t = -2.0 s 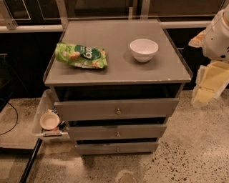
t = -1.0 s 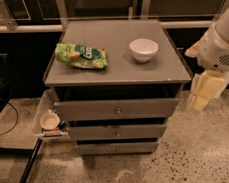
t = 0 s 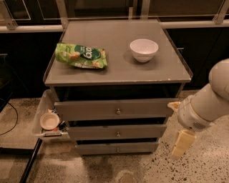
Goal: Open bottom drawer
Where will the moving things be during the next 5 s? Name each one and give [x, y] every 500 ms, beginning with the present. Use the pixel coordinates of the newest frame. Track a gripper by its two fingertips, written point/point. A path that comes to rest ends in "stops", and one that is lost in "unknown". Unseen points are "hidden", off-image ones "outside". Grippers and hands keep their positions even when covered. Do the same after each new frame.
robot gripper with yellow fingers: [168, 105]/[174, 158] [165, 107]/[172, 159] [159, 116]/[166, 165] [154, 121]/[165, 167] [157, 123]/[166, 167] [155, 126]/[163, 169] [152, 132]/[159, 172] [153, 129]/[156, 168] [152, 128]/[154, 164] [149, 129]/[152, 165] [144, 134]/[150, 168]

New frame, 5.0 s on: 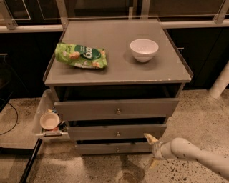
robot gripper with yellow fingers: [144, 134]/[150, 168] [141, 138]/[150, 171] [141, 139]/[149, 171] [140, 140]/[148, 171] [139, 140]/[145, 170] [137, 139]/[142, 169] [139, 139]/[141, 167] [139, 139]/[140, 164] [139, 139]/[139, 162] [138, 139]/[138, 160] [136, 140]/[136, 154]

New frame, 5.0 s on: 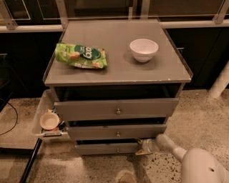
grey wooden drawer with knob: [117, 143] [117, 148] [117, 148] [117, 148] [117, 148] [117, 150] [117, 152] [117, 152] [117, 153] stops
robot gripper with yellow fingers: [136, 140]/[136, 154] [136, 145]/[136, 156] [136, 145]/[137, 155] [136, 146]/[137, 156] [137, 146]/[138, 157] [138, 149]/[139, 159] [140, 150]/[140, 160] [140, 151]/[141, 161] [140, 152]/[141, 162] [140, 153]/[141, 163] [140, 154]/[141, 165]

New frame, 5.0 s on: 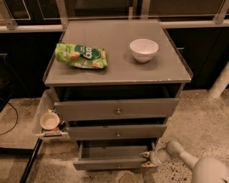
grey wooden drawer with knob: [117, 154] [117, 155] [117, 155] [117, 156] [117, 157] [117, 158] [117, 160] stops
robot gripper with yellow fingers: [140, 154]/[141, 165] [140, 155]/[142, 166] [140, 156]/[142, 166] [141, 157]/[144, 169] [142, 160]/[148, 175] [143, 163]/[153, 181] [145, 167]/[151, 182] [144, 169]/[154, 182] [144, 169]/[155, 182] [144, 167]/[155, 182] [143, 163]/[155, 182]

